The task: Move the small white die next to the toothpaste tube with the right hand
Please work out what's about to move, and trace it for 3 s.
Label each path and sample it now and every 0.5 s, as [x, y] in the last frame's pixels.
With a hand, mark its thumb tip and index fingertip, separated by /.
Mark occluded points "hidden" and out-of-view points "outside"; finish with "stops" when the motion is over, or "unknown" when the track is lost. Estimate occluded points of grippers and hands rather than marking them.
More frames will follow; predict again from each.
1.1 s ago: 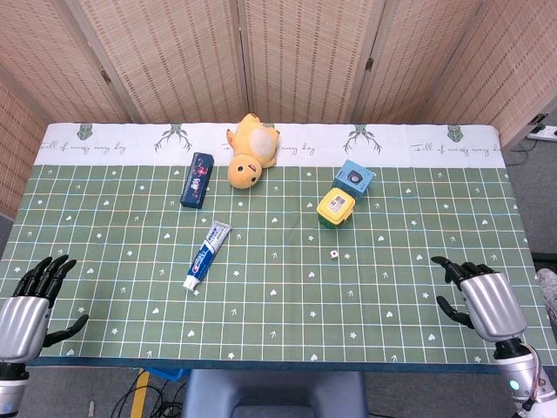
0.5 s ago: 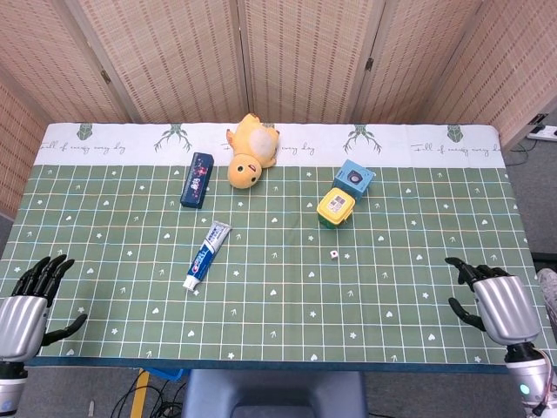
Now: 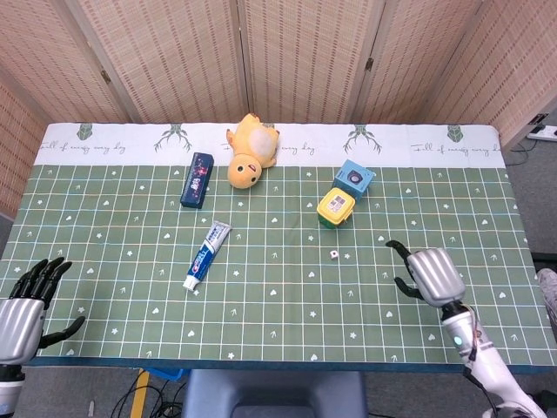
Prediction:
small white die: [334, 254] [334, 254] [334, 254] [334, 255] [323, 252] [293, 241] [255, 237]
left robot hand: [84, 318]/[71, 263] [71, 320]/[57, 265] [68, 320]/[52, 265] stops
right robot hand: [396, 279]/[386, 244] [347, 264]/[339, 242] [336, 260]/[330, 245] [335, 260]/[331, 249] [328, 256]/[325, 238] [313, 241]/[307, 201] [338, 242]/[328, 197]

